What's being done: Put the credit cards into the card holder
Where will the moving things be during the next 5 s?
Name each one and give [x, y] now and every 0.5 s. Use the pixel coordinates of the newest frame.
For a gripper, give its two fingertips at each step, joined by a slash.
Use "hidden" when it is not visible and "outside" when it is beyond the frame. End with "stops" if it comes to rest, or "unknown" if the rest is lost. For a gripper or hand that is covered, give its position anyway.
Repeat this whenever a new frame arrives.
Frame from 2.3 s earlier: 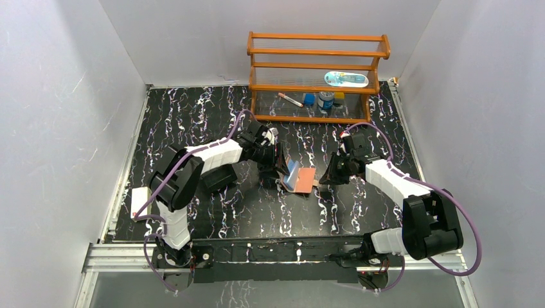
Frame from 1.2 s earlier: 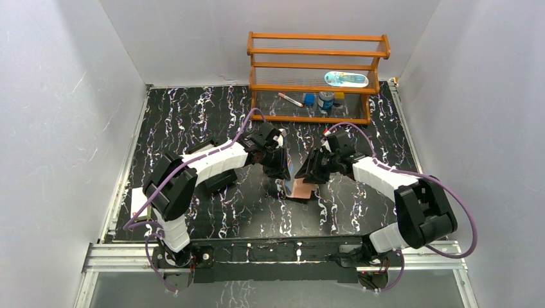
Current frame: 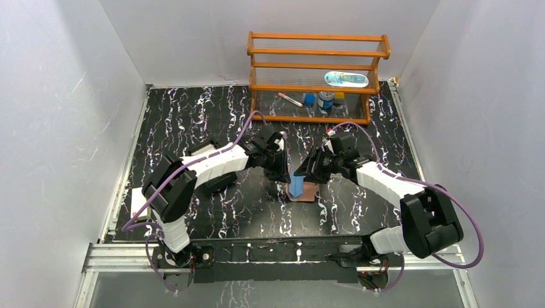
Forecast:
brown card holder with blue sleeves: [300, 186] [298, 186] [295, 186] [292, 185] [284, 185] [286, 187] [288, 188] [289, 188] [293, 186] stops
robot's left gripper: [289, 182]/[290, 182] [289, 182]/[291, 182] [270, 193]/[276, 193] [269, 193]/[276, 193] [273, 193]/[279, 192] [283, 184]/[289, 184] [293, 181]/[299, 181] [295, 182]/[300, 181] [284, 174]/[291, 172] [256, 154]/[266, 153] [222, 148]/[235, 155]
robot's right gripper: [295, 173]/[304, 179] [300, 179]/[306, 181] [310, 185]/[316, 187] [310, 178]/[316, 180] [288, 170]/[292, 172] [294, 171]/[298, 172] [299, 170]/[302, 171] [292, 183]/[297, 184] [295, 187]/[303, 188] [287, 180]/[301, 182] [284, 183]/[299, 184]

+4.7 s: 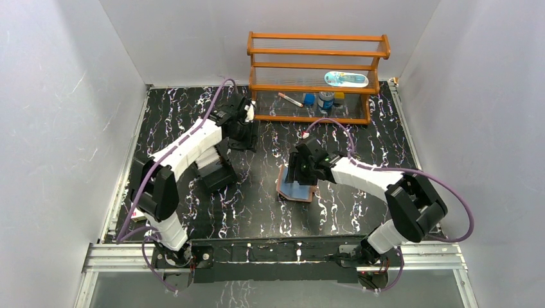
robot's left gripper: [245, 150]/[256, 151] [214, 145]/[229, 154] [206, 155]/[216, 165] [202, 150]/[214, 165] [202, 154]/[214, 169] [204, 155]/[211, 164] [205, 156]/[209, 162] [207, 157]/[208, 159] [212, 155]/[212, 155] [218, 138]/[218, 138] [246, 143]/[246, 143]

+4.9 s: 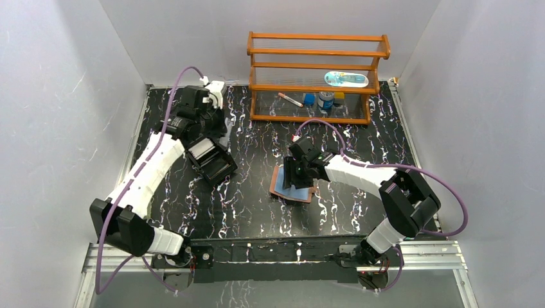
white credit card: [226, 133] [254, 161] [275, 177] [277, 181] [279, 184] [286, 184] [288, 185] [289, 186] [292, 187] stops
robot's left gripper: [227, 130]/[227, 130] [255, 159]/[255, 159] [274, 172]/[274, 172] [276, 179]/[276, 179] [281, 181]/[281, 181] [289, 179]/[289, 179] [287, 182]/[287, 182] [289, 184]/[289, 184] stops
robot's right gripper: [284, 187]/[296, 187] [281, 187]/[290, 187] [285, 186]/[292, 186] [292, 181]/[297, 181] [303, 190]/[307, 191] stops

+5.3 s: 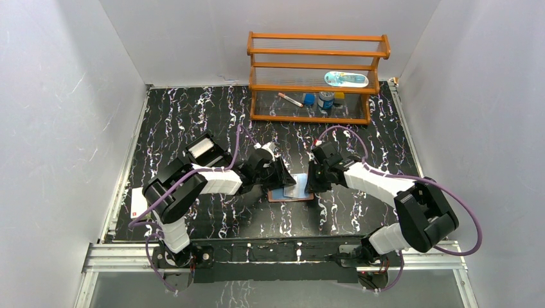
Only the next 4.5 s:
robot's left gripper: [288, 184]/[294, 182] [288, 184]/[296, 182] [292, 185]/[301, 183] [293, 185]/[301, 183] [296, 184]/[303, 182] [296, 184]/[305, 182] [297, 183]/[305, 182] [298, 185]/[306, 184] [279, 161]/[290, 163] [221, 140]/[233, 150]

